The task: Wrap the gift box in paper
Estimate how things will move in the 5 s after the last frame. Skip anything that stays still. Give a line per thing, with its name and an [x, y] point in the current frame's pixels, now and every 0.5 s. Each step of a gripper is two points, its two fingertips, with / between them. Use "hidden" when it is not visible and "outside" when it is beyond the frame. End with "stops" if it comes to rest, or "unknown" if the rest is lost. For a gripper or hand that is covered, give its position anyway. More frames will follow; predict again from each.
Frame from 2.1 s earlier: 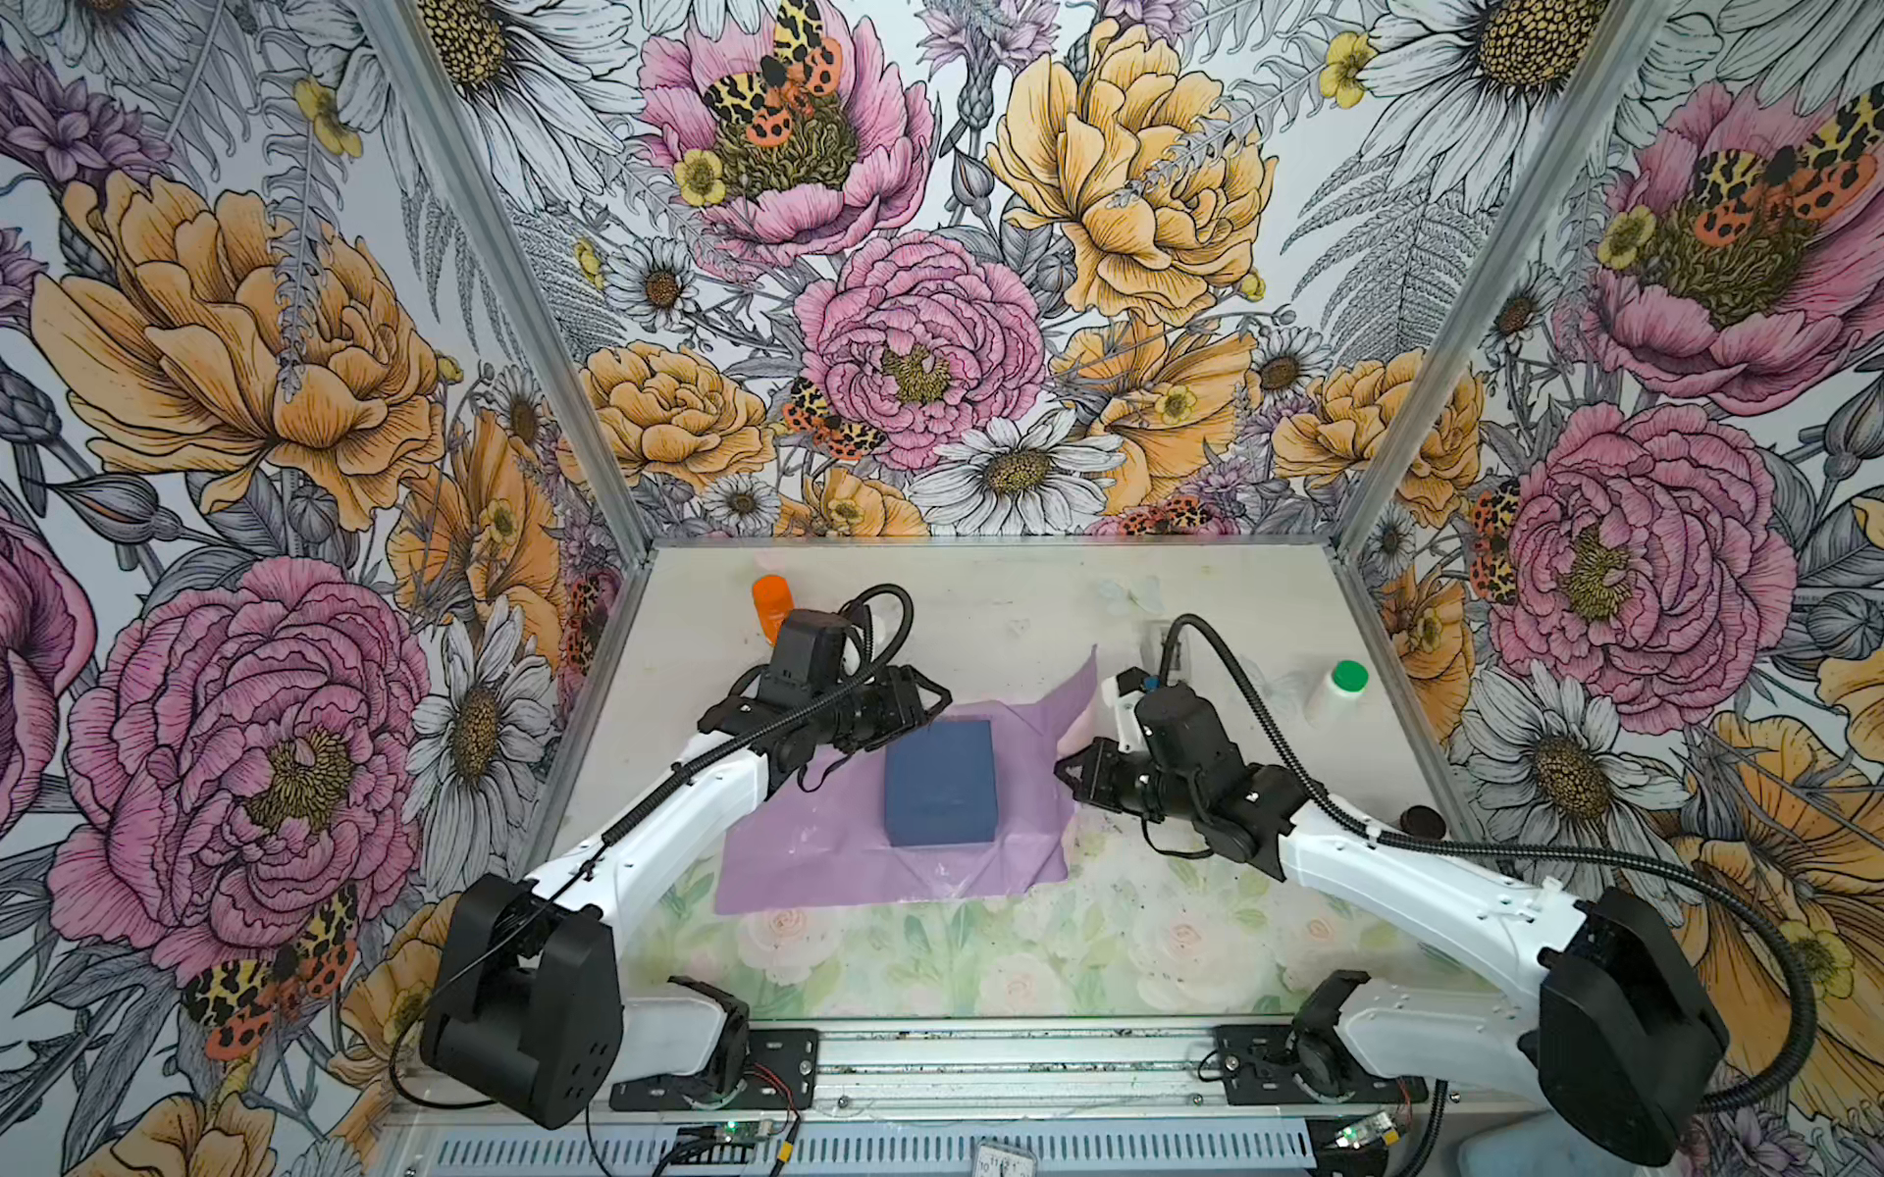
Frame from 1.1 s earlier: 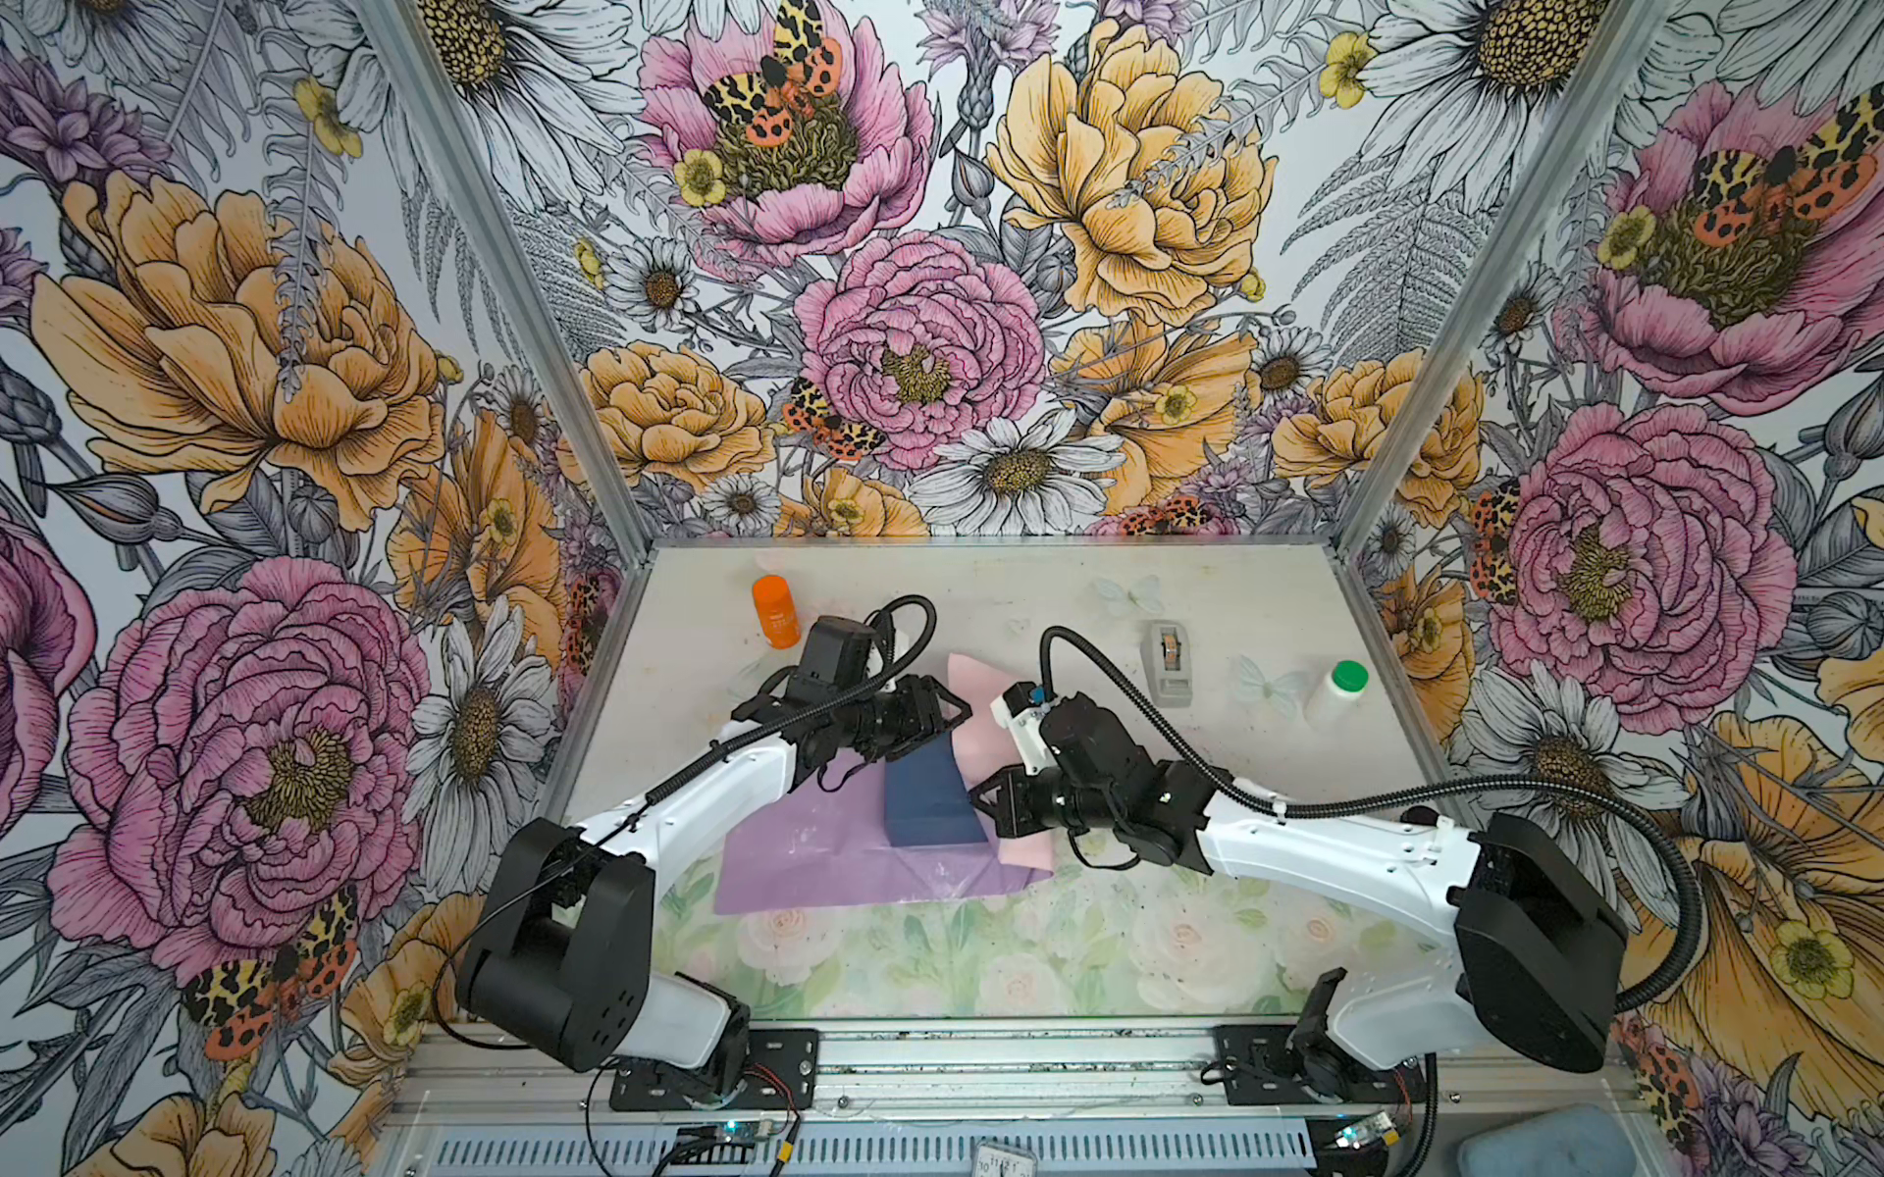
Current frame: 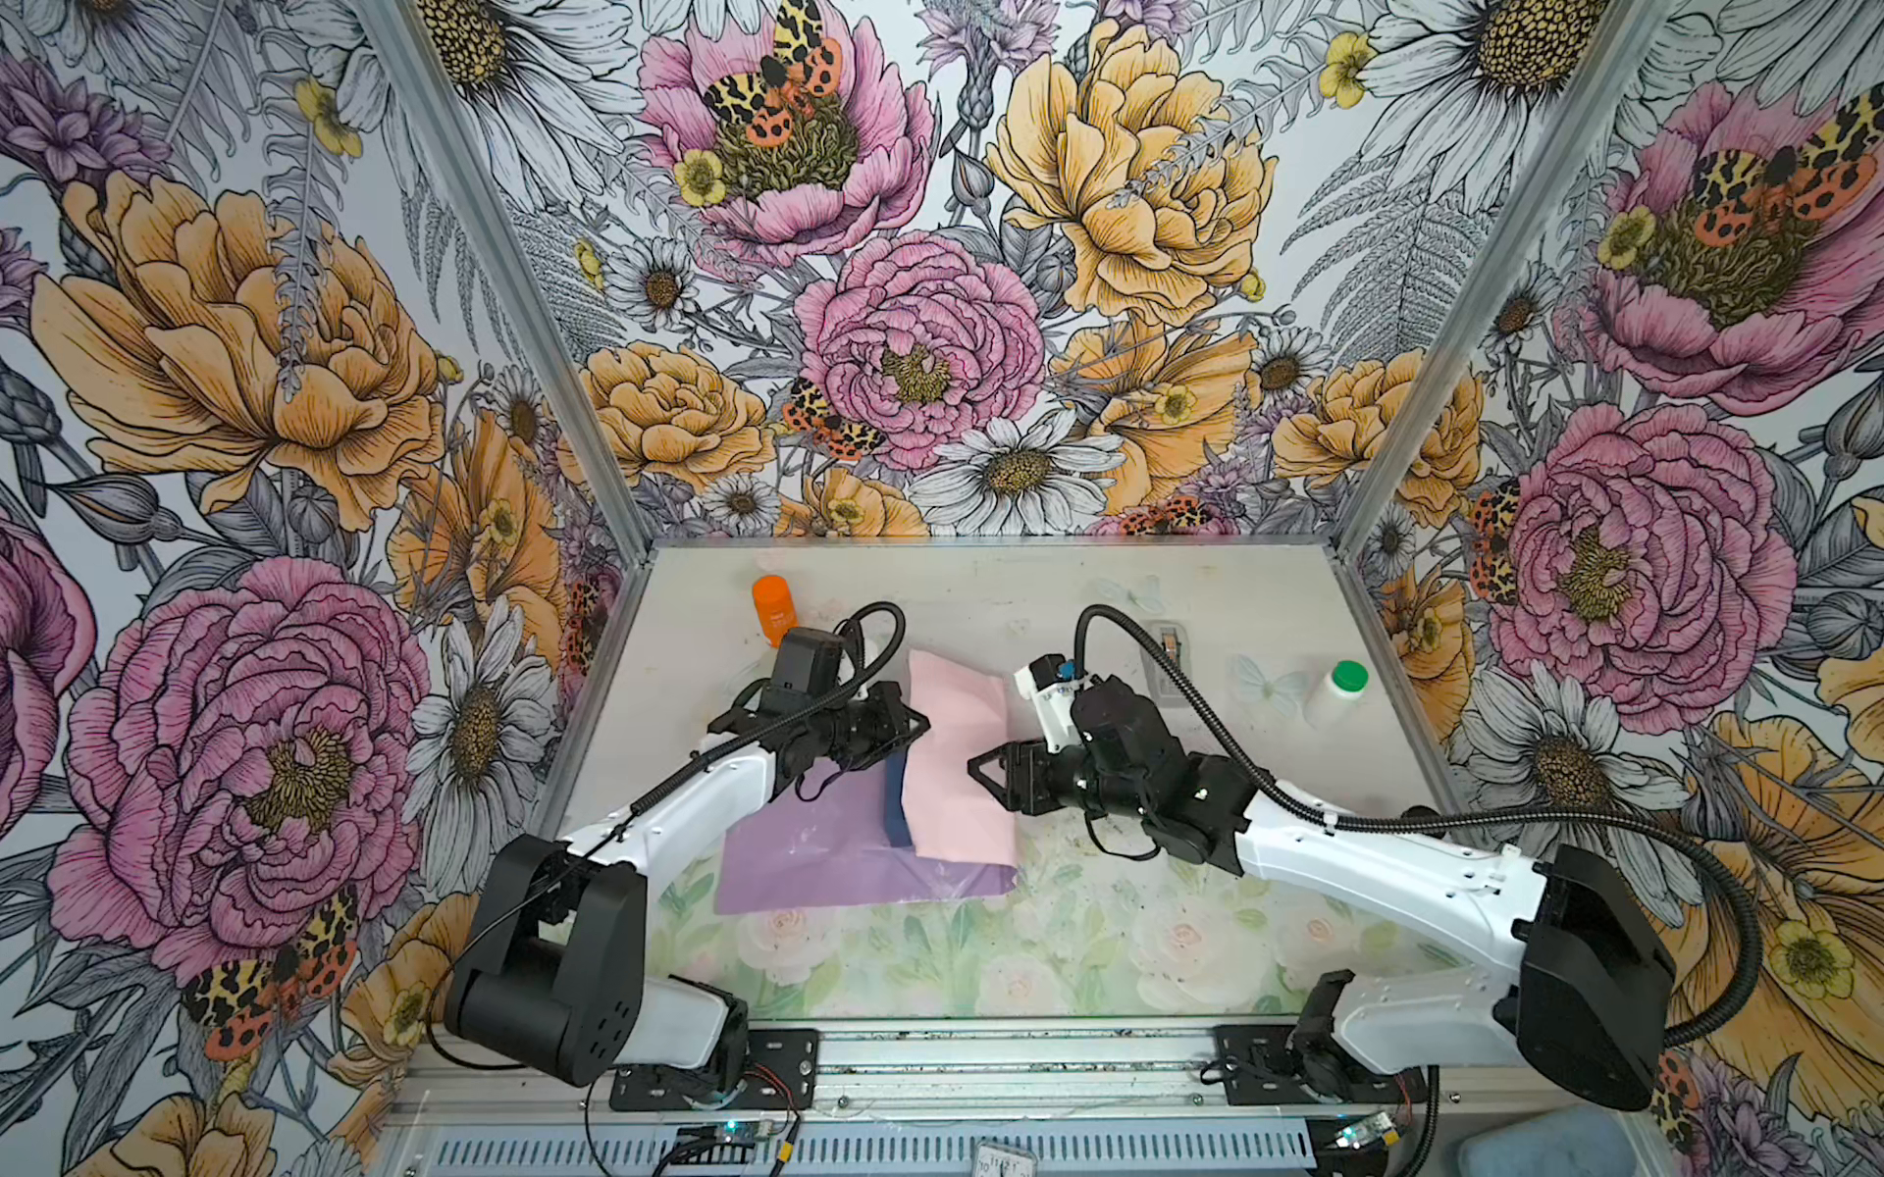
purple and pink wrapping paper: [880, 794] [874, 800] [869, 805] [868, 806] [900, 804] [920, 802] stops
robot's left gripper: [927, 725]/[927, 725] [896, 742]/[896, 741] [868, 763]/[888, 752] [856, 784]/[884, 767] [898, 772]/[913, 764] [942, 766]/[958, 758] [845, 765]/[874, 743] [778, 858]/[805, 824] [767, 899]/[789, 858] [771, 895]/[788, 853] [800, 864]/[814, 824]
robot's right gripper: [971, 765]/[1001, 760] [976, 769]/[1012, 767] [965, 777]/[1001, 774] [963, 778]/[999, 776] [987, 759]/[1033, 762] [1013, 785]/[1060, 789] stops

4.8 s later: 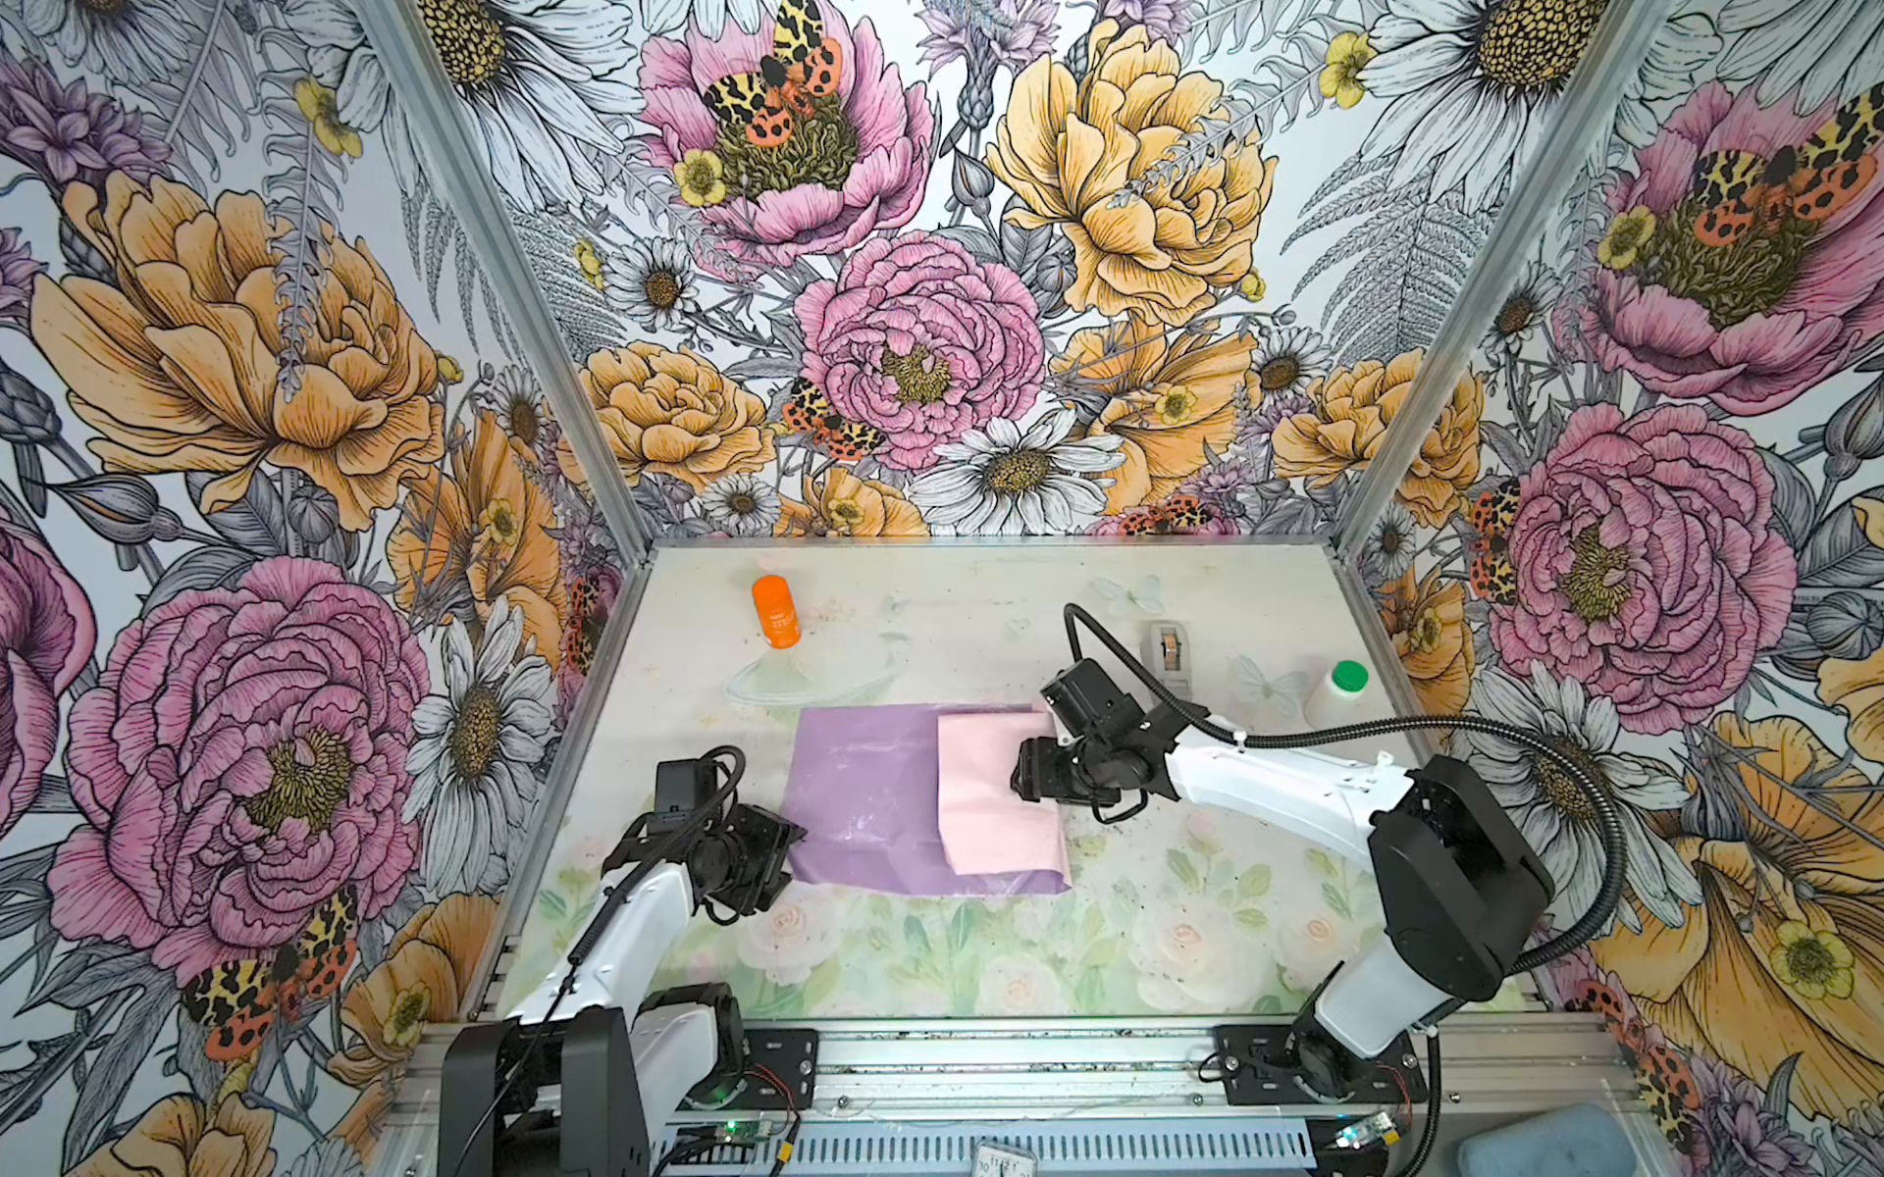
purple and pink wrapping paper: [927, 797] [930, 794] [933, 791] [932, 790] [930, 792] [961, 794] [980, 785] stops
robot's left gripper: [789, 876]/[804, 834] [814, 838]/[827, 798] [826, 816]/[838, 779] [823, 833]/[832, 809] [820, 823]/[825, 815] [871, 783]/[872, 782] [967, 809]/[968, 809] [980, 827]/[981, 827] stops
robot's right gripper: [1016, 782]/[1062, 786] [1016, 781]/[1062, 786] [1016, 781]/[1061, 786] [1016, 781]/[1061, 786] [1016, 782]/[1061, 786] [1015, 782]/[1057, 786] [1012, 781]/[1052, 787] [1027, 777]/[1070, 786] [1029, 741]/[1077, 757] [1014, 736]/[1065, 750] [1014, 751]/[1059, 759]

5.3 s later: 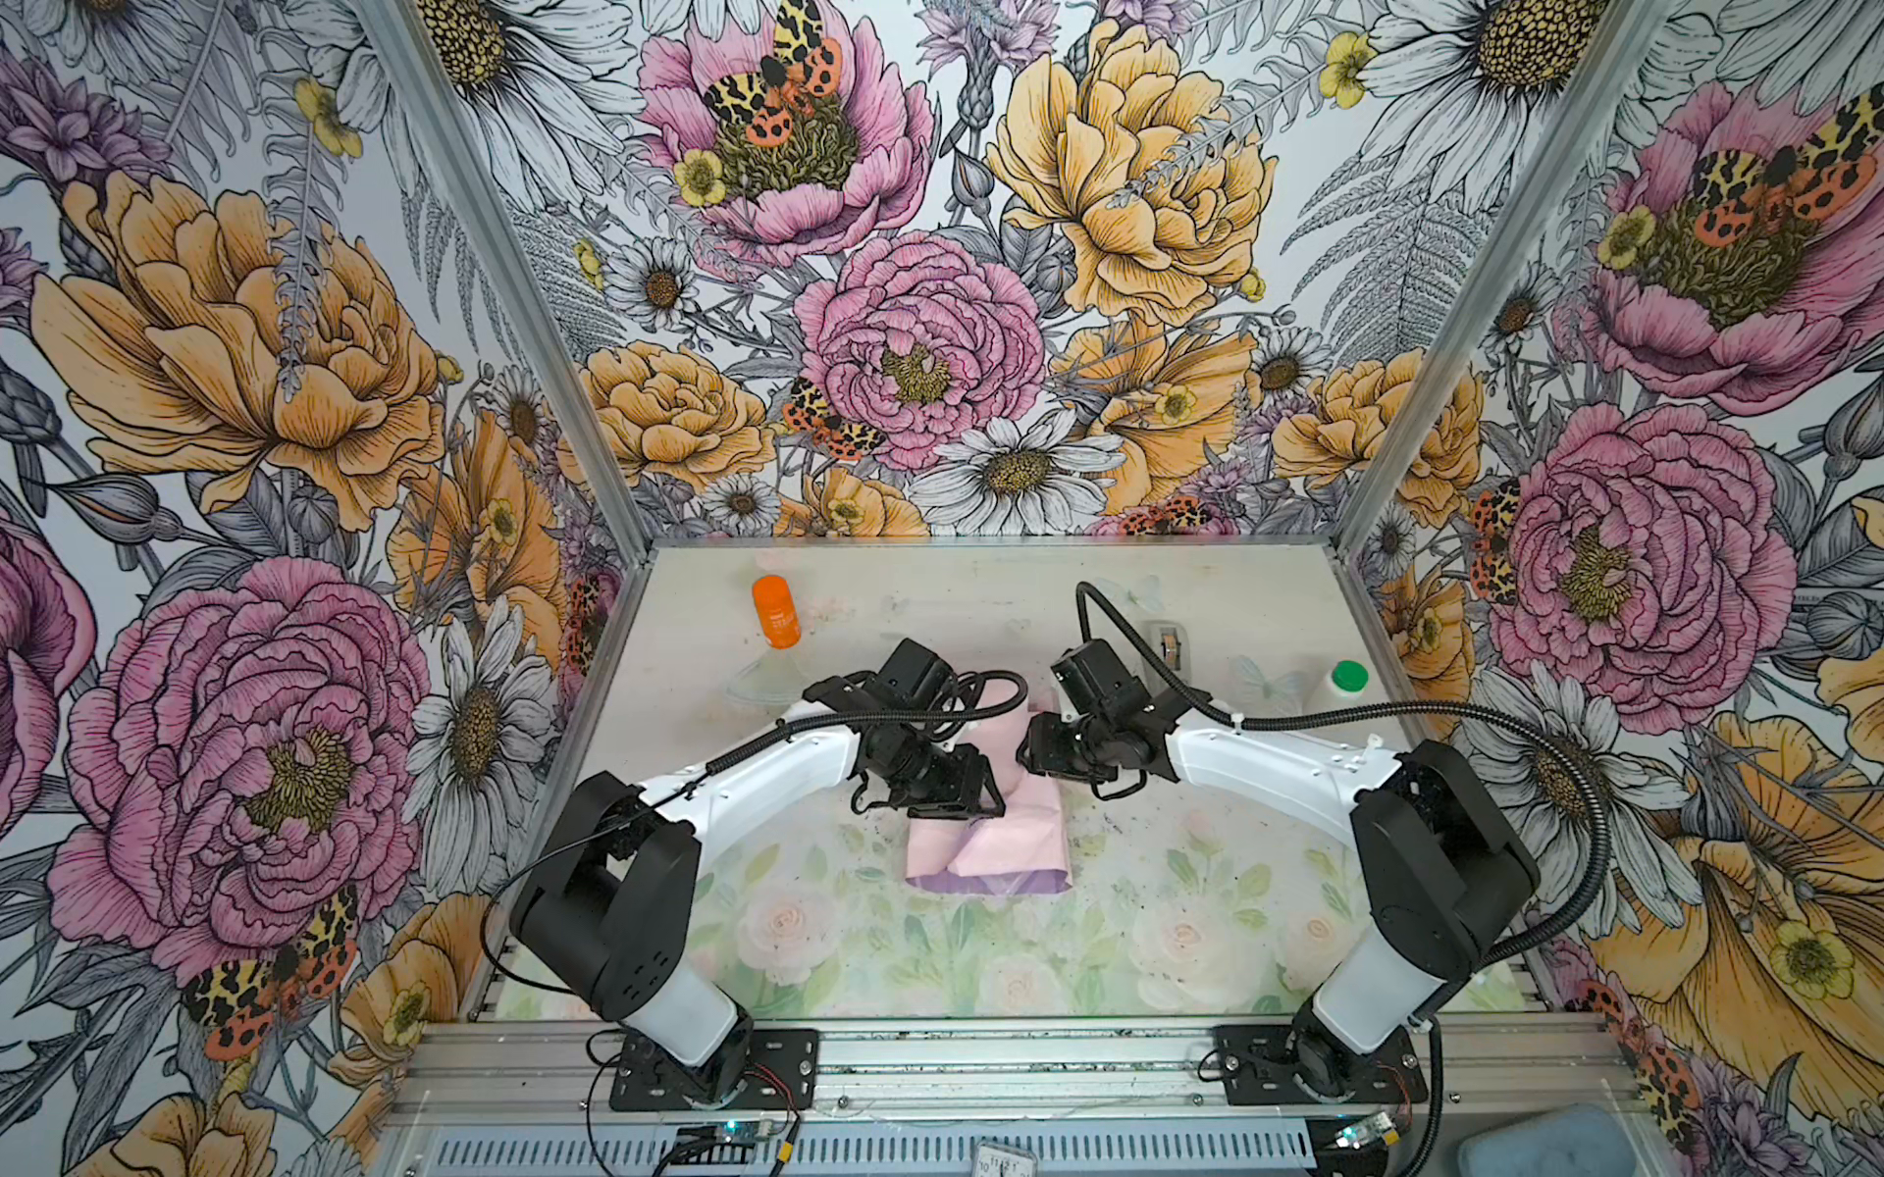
robot's left gripper: [969, 814]/[1001, 812] [882, 777]/[928, 753] [907, 787]/[952, 762] [920, 785]/[965, 762] [938, 784]/[984, 766] [929, 772]/[978, 752] [928, 784]/[972, 766] [940, 778]/[985, 762] [942, 773]/[987, 758] [923, 771]/[966, 754] [927, 771]/[963, 757]

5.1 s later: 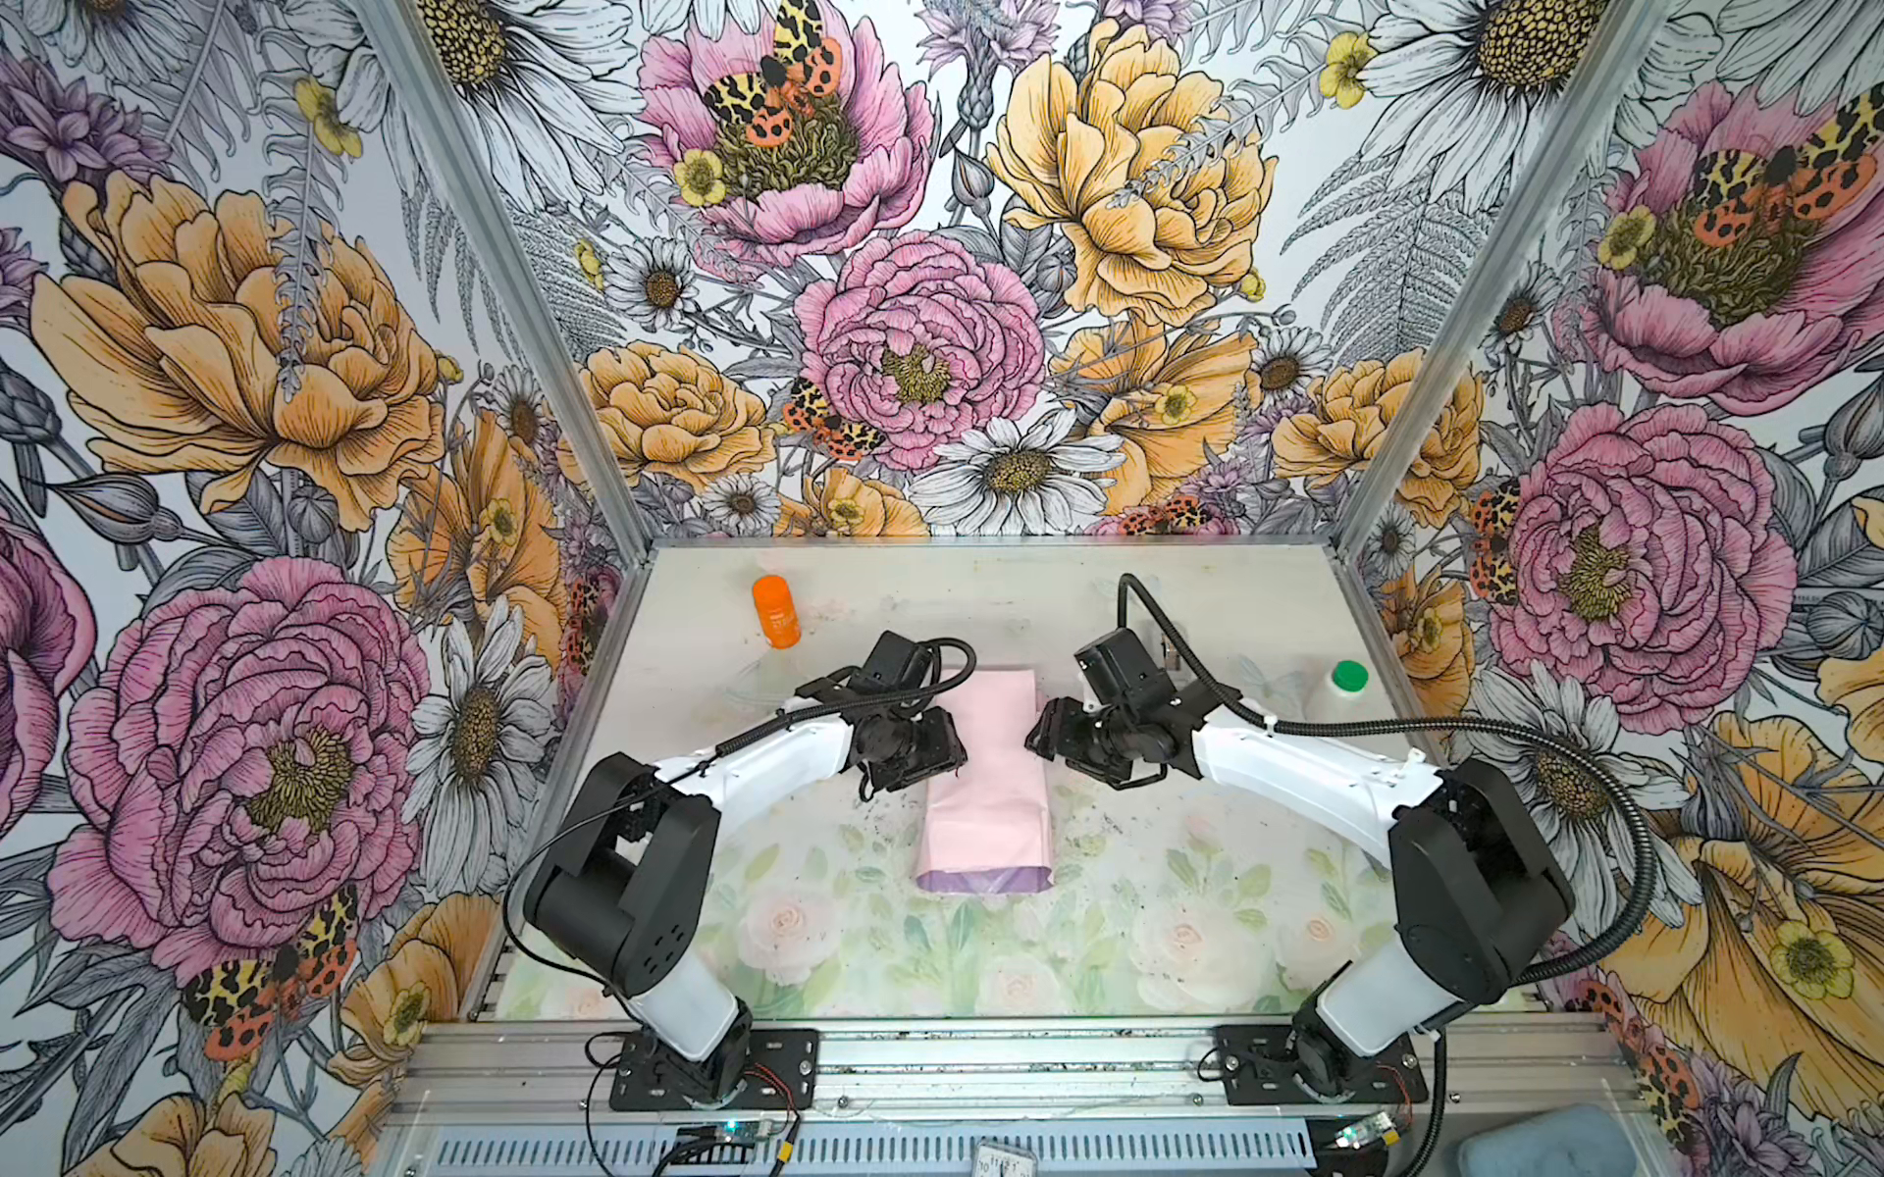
robot's left gripper: [927, 771]/[963, 758] [928, 771]/[964, 758] [926, 751]/[962, 739] [921, 708]/[961, 695] [979, 738]/[995, 734] [976, 753]/[991, 750] [977, 751]/[991, 748] [1005, 725]/[1013, 723] [1006, 744]/[1012, 742] stops
robot's right gripper: [1026, 744]/[1066, 760] [1023, 755]/[1051, 764] [1026, 749]/[1041, 753] [1026, 748]/[1041, 752] [1025, 748]/[1039, 752] [1022, 741]/[1058, 752] [1027, 764]/[1044, 769] [1028, 764]/[1042, 768] [1033, 757]/[1063, 764] [1124, 690]/[1152, 698] [1187, 661]/[1207, 667]

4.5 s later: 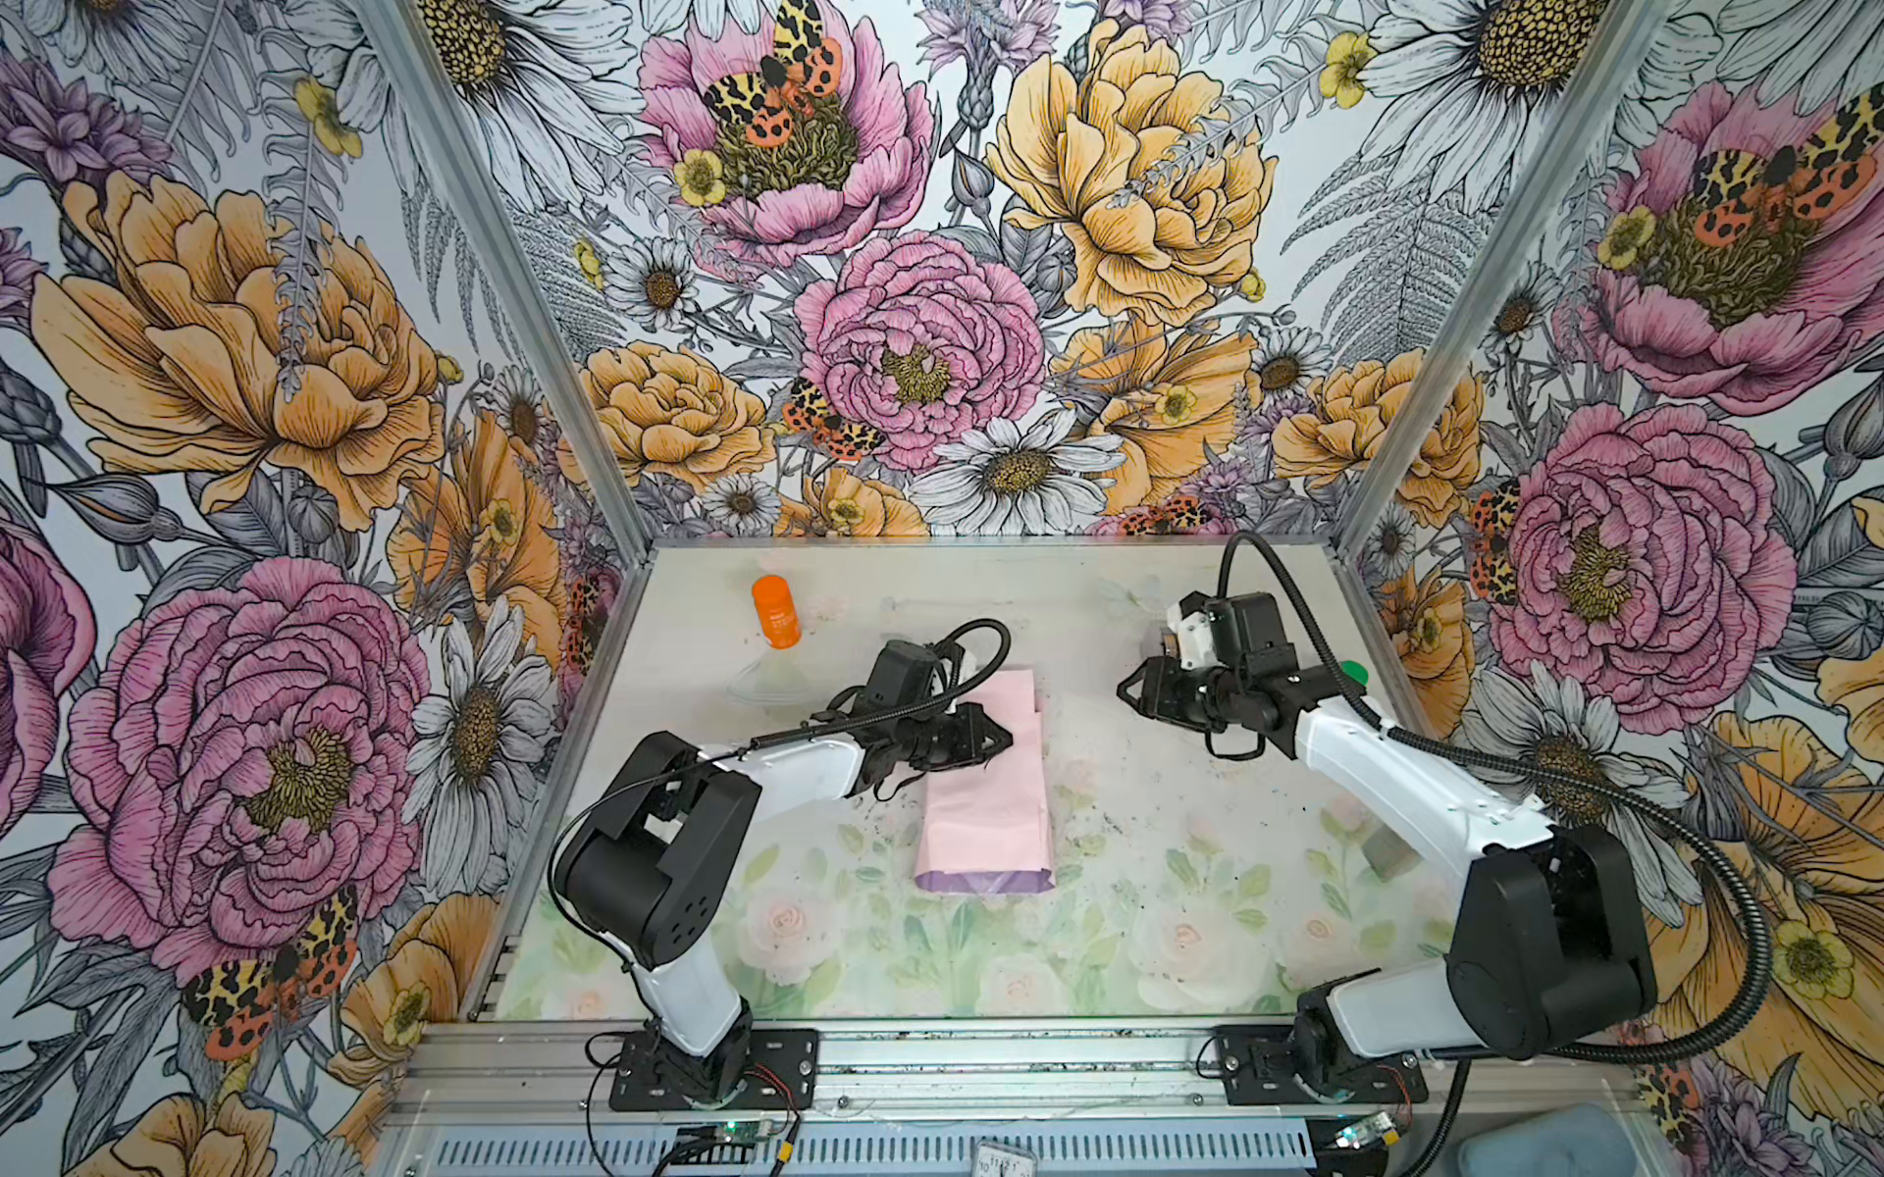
robot's right gripper: [1119, 690]/[1146, 699] [1185, 662]/[1206, 669] [1172, 659]/[1186, 663] [1165, 669]/[1177, 673] [1162, 668]/[1170, 672] [1165, 669]/[1169, 671] [1167, 669]/[1168, 670] [1176, 666]/[1177, 667] [1181, 712]/[1181, 712] [1179, 717]/[1180, 718] [1177, 726]/[1177, 727]

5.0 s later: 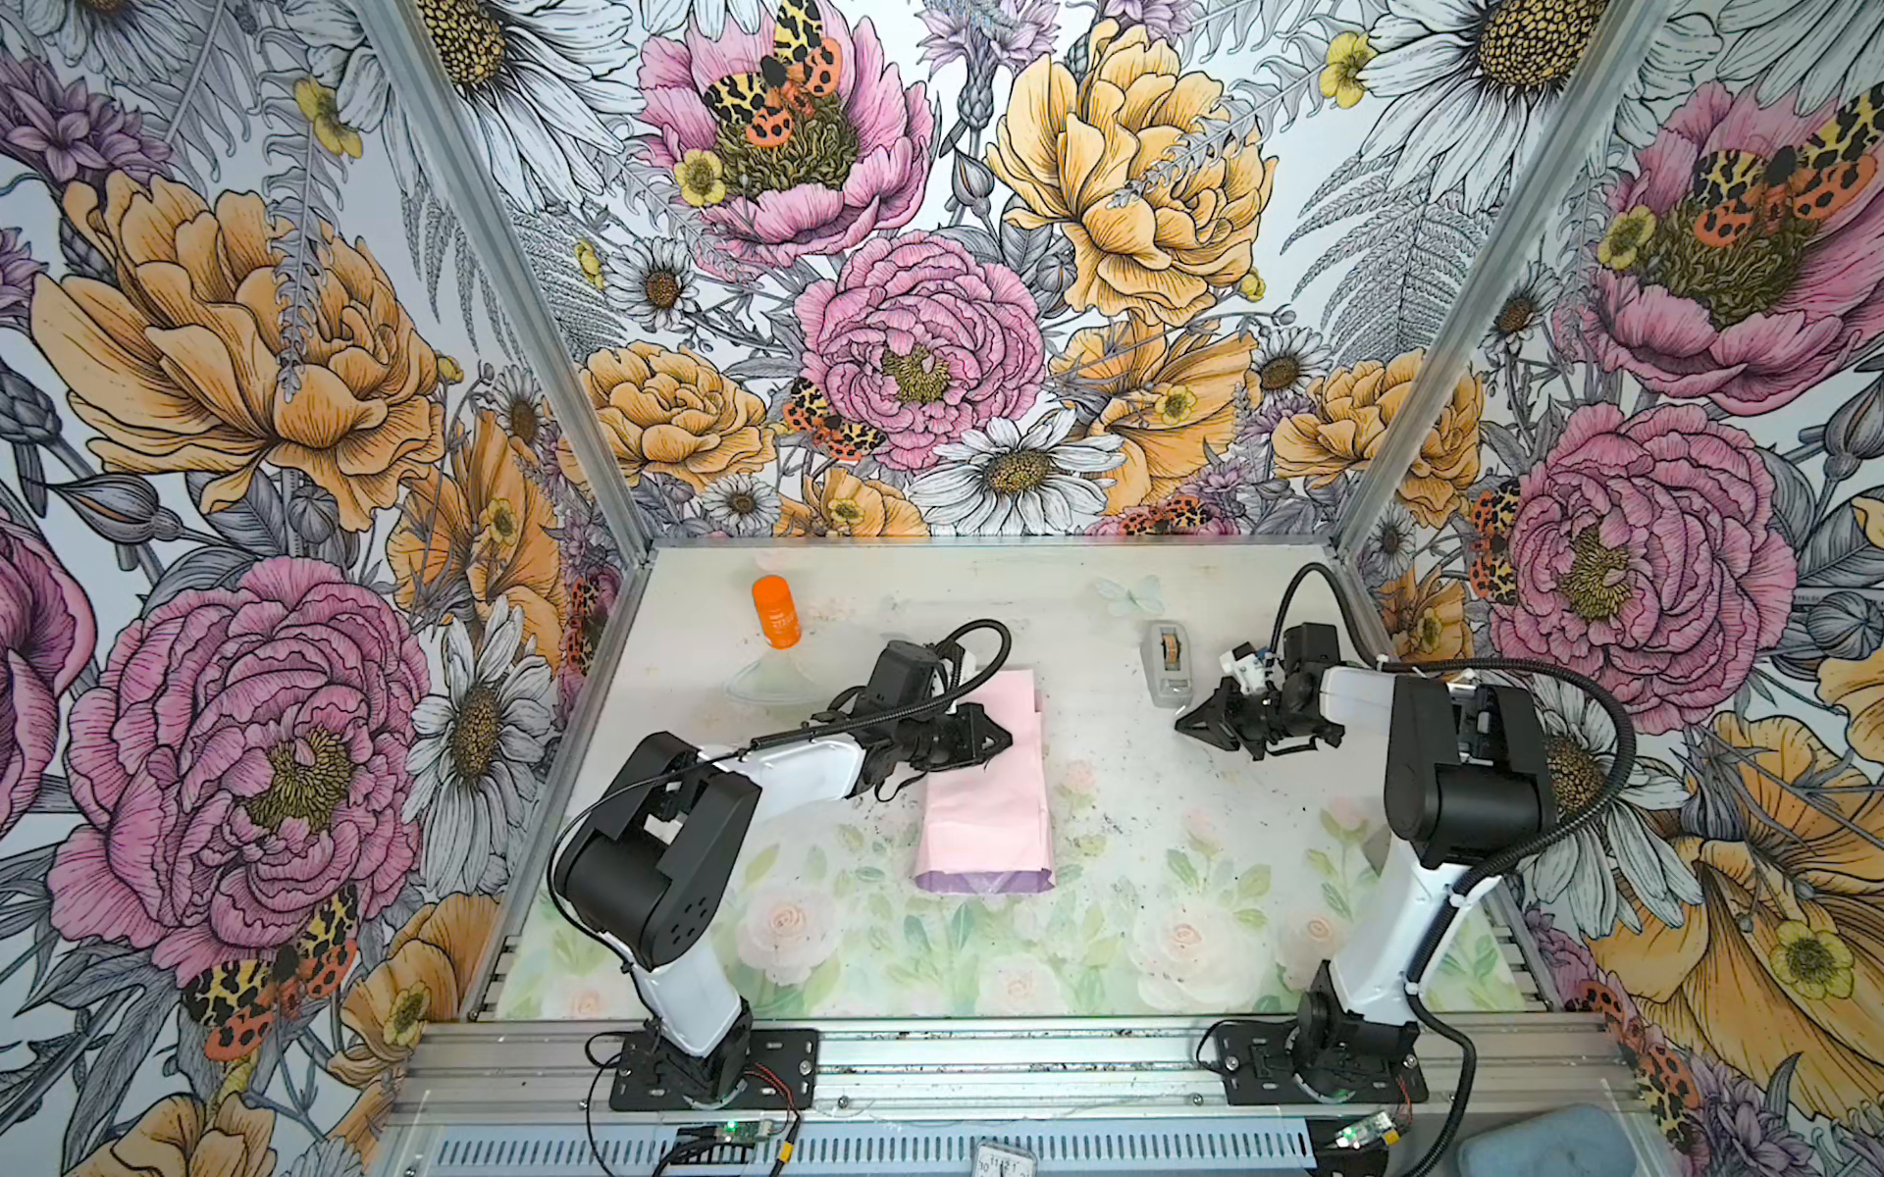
robot's left gripper: [1005, 744]/[1011, 743] [1004, 743]/[1010, 742] [1004, 743]/[1009, 742] [1002, 744]/[1008, 743] [1002, 744]/[1008, 743] [1002, 747]/[1008, 745] [1002, 745]/[1010, 743] [996, 719]/[1015, 715] [907, 771]/[935, 758] [918, 778]/[945, 765] [934, 780]/[960, 768]
robot's right gripper: [1177, 726]/[1177, 727] [1178, 726]/[1178, 727] [1183, 723]/[1184, 724] [1191, 723]/[1192, 724] [1200, 730]/[1200, 730] [1161, 692]/[1162, 693] [1095, 743]/[1096, 743] [1069, 753]/[1070, 754] [1058, 761]/[1058, 762] [1049, 770]/[1050, 770] [1044, 770]/[1045, 770]

